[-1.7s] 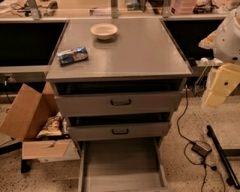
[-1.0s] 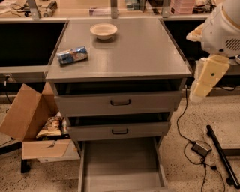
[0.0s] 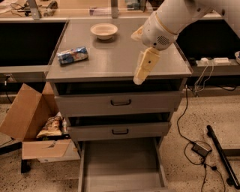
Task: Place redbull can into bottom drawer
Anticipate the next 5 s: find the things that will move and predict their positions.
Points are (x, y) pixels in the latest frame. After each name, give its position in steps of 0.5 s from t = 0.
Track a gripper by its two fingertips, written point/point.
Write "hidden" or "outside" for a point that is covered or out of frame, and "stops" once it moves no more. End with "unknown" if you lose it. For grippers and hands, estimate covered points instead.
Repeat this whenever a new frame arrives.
robot gripper with yellow fingers: (137, 82)/(132, 37) (132, 78)/(127, 35) (124, 71)/(120, 31) (117, 65)/(114, 28) (116, 64)/(113, 28) (109, 63)/(107, 30) (101, 62)/(100, 30) (95, 61)/(95, 30) (86, 63)/(86, 32) (76, 65)/(77, 34) (71, 66)/(72, 39)

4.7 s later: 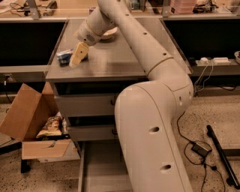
blue and silver Red Bull can: (73, 56) (72, 58) (71, 60) (69, 61) (67, 61) (64, 61) (62, 57) (65, 56) (66, 56) (67, 61) (68, 76)
robot gripper with yellow fingers: (72, 66)/(74, 35) (70, 66)/(71, 41) (67, 67)/(68, 48) (65, 67)/(66, 52) (64, 67)/(64, 54) (61, 68)/(61, 54) (60, 62)/(60, 49) (62, 62)/(63, 49) (63, 61)/(64, 48) (64, 67)/(64, 53) (64, 82)/(65, 68)

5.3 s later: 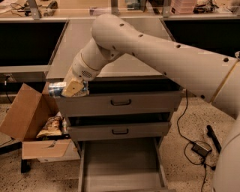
blue and silver Red Bull can: (69, 89) (73, 96) (78, 103) (84, 112) (93, 125) (102, 137) (106, 145) (106, 153) (106, 163) (106, 169) (106, 169)
robot gripper with yellow fingers: (65, 95)/(65, 81) (69, 102)/(69, 88) (74, 110)/(74, 95) (80, 118)/(80, 104) (89, 131)/(89, 117) (98, 143)/(98, 129) (102, 151)/(103, 138) (103, 158)/(104, 146) (103, 167)/(104, 156) (102, 173)/(104, 163) (103, 174)/(104, 163)

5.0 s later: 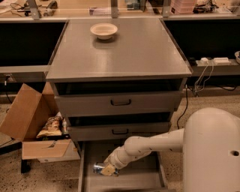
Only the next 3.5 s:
blue and silver Red Bull can: (106, 169) (108, 171) (108, 173) (109, 174) (111, 176) (112, 177) (114, 178) (116, 177)
robot gripper with yellow fingers: (103, 174)/(104, 163) (104, 175)/(106, 165) (106, 176)/(108, 166) (107, 177)/(109, 168) (108, 179)/(110, 170) (109, 179)/(112, 171) (111, 180)/(113, 171) (111, 179)/(116, 168)

